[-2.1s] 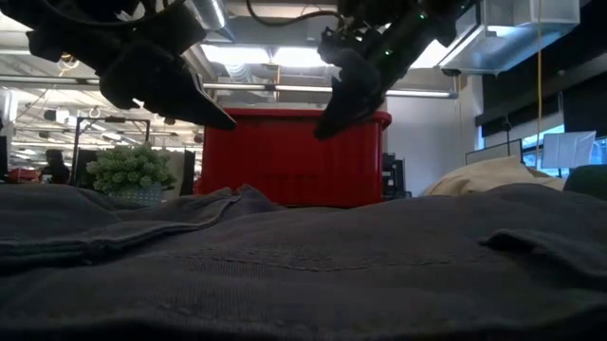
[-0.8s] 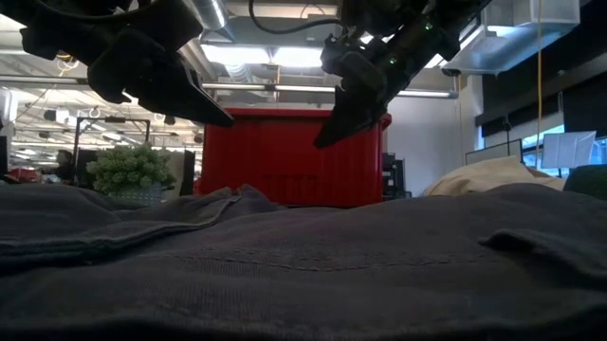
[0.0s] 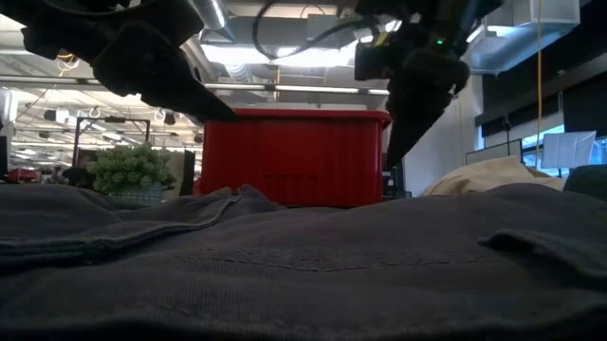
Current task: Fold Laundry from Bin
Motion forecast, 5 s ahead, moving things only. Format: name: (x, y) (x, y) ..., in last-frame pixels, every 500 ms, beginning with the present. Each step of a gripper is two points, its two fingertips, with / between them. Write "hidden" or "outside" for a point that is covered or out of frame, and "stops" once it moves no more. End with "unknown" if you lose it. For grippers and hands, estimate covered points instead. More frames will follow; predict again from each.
left gripper: (233, 121)/(237, 117) (232, 119)/(236, 114) (237, 119)/(241, 114) (243, 119)/(246, 114) (250, 136)/(254, 130) (254, 147)/(258, 141) stops
right gripper: (385, 166)/(390, 169) (424, 175)/(432, 180) (435, 185)/(443, 189) (445, 195)/(454, 198) (476, 208)/(485, 210) (430, 189)/(439, 193) (398, 180)/(407, 184) (405, 178)/(413, 182) (460, 187)/(474, 190) (466, 191)/(509, 198) (435, 186)/(511, 202)

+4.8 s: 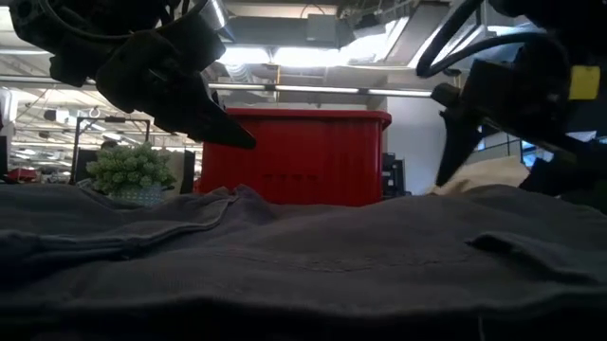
dark gray shorts: (303, 258) (303, 258) (304, 257) (322, 247) (323, 215) (296, 190) (290, 212) (295, 227) (303, 232) (310, 237) (305, 232)
left gripper: (252, 149)/(256, 143) (252, 148)/(256, 142) (237, 143)/(241, 137) (110, 163)/(115, 156) (0, 196)/(7, 189) (9, 208)/(28, 204) (38, 207)/(63, 204) (69, 206)/(85, 204) (82, 208)/(95, 206) (94, 210)/(105, 208) (92, 206)/(102, 204)
right gripper: (439, 186)/(512, 202) (429, 187)/(508, 203) (420, 190)/(462, 198) (394, 146)/(409, 153) (342, 81)/(353, 87) (298, 57)/(307, 64) (293, 84)/(302, 90) (324, 96)/(333, 102) (369, 103)/(378, 108) (414, 109)/(423, 115) (389, 113)/(398, 118)

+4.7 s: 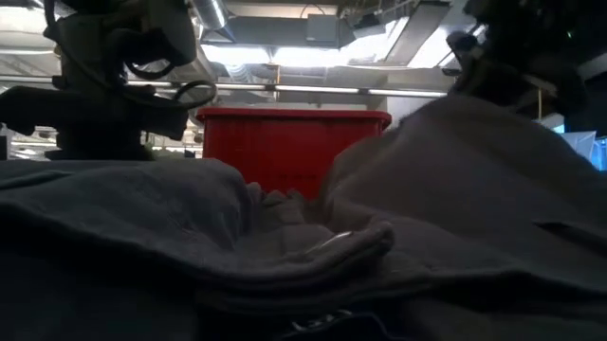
dark gray shorts: (313, 239) (300, 228) (287, 217) (271, 206) (254, 205) (251, 204) (257, 202) (265, 200) (271, 197) stops
left gripper: (100, 210)/(109, 208) (88, 204)/(97, 202) (76, 197)/(85, 195) (89, 185)/(98, 183) (75, 196)/(85, 193) (68, 201)/(78, 199) (91, 193)/(100, 191) (109, 183)/(118, 181) (128, 162)/(137, 159) (151, 125)/(164, 122) (150, 132)/(162, 128)
right gripper: (432, 112)/(441, 117) (360, 113)/(370, 119) (289, 115)/(298, 120) (240, 128)/(248, 133) (232, 140)/(240, 143) (228, 127)/(236, 131) (224, 116)/(232, 120) (208, 107)/(215, 112) (184, 96)/(192, 103) (175, 91)/(179, 103) (182, 95)/(183, 115)

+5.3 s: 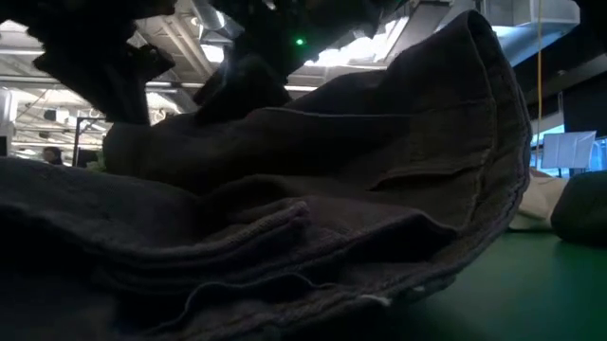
dark gray shorts: (270, 197) (273, 188) stops
left gripper: (139, 144)/(151, 140) (94, 184)/(105, 182) (85, 192)/(96, 190) stops
right gripper: (193, 100)/(195, 123) (289, 68)/(300, 85) (346, 62)/(364, 76) (367, 62)/(387, 76) (365, 59)/(386, 73) (359, 56)/(379, 70) (359, 56)/(380, 70) (371, 57)/(392, 71) (385, 59)/(403, 72) (389, 62)/(403, 73) (390, 69)/(399, 77)

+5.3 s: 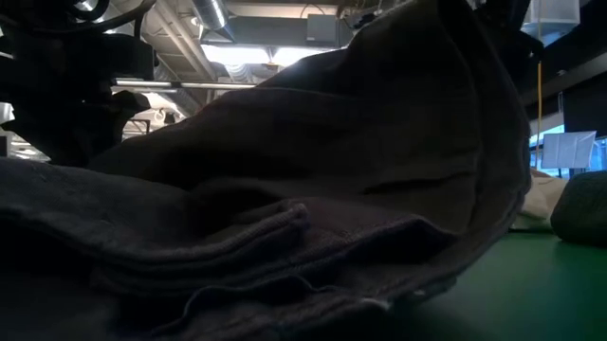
dark gray shorts: (282, 186) (287, 182) (287, 191) (287, 193) (291, 195) (296, 197) (299, 198) (284, 199) (303, 200) (337, 187) (355, 174)
left gripper: (88, 192)/(99, 190) (88, 192)/(99, 190) (106, 177)/(119, 174) (92, 175)/(118, 166) (101, 184)/(125, 176) (111, 194)/(133, 186) (119, 201)/(138, 194) (134, 199)/(145, 195) (185, 181)/(193, 178) (210, 145)/(217, 141) (205, 117)/(211, 113)
right gripper: (391, 76)/(399, 82) (365, 81)/(374, 87) (389, 106)/(397, 112) (394, 116)/(402, 121) (394, 115)/(402, 121) (394, 114)/(402, 120) (394, 114)/(402, 119) (399, 109)/(407, 115) (435, 79)/(444, 85) (442, 55)/(451, 61) (420, 31)/(429, 37)

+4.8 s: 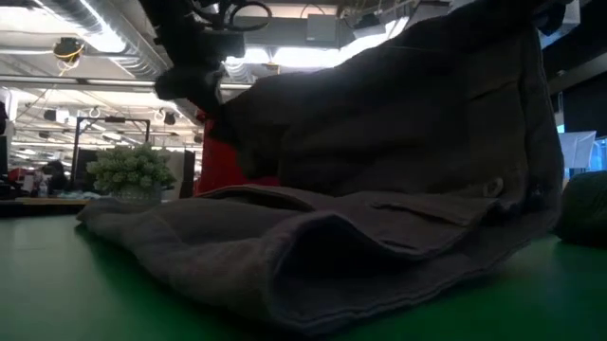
dark gray shorts: (358, 178) (351, 168) (341, 163) (318, 171) (317, 193) (317, 214) stops
left gripper: (220, 121)/(227, 117) (182, 112)/(189, 107) (128, 109)/(135, 105) (73, 152)/(81, 148) (96, 142)/(111, 139) (119, 133)/(142, 130) (174, 117)/(189, 113) (172, 102)/(180, 97) (132, 88)/(139, 82) (141, 88)/(148, 81) (151, 87)/(158, 81)
right gripper: (441, 43)/(450, 48) (389, 14)/(398, 20) (368, 20)/(378, 26) (337, 24)/(348, 30) (335, 60)/(356, 70) (332, 97)/(364, 110) (306, 100)/(326, 118) (251, 64)/(260, 89) (226, 25)/(237, 53) (233, 39)/(240, 70) (240, 52)/(244, 87)

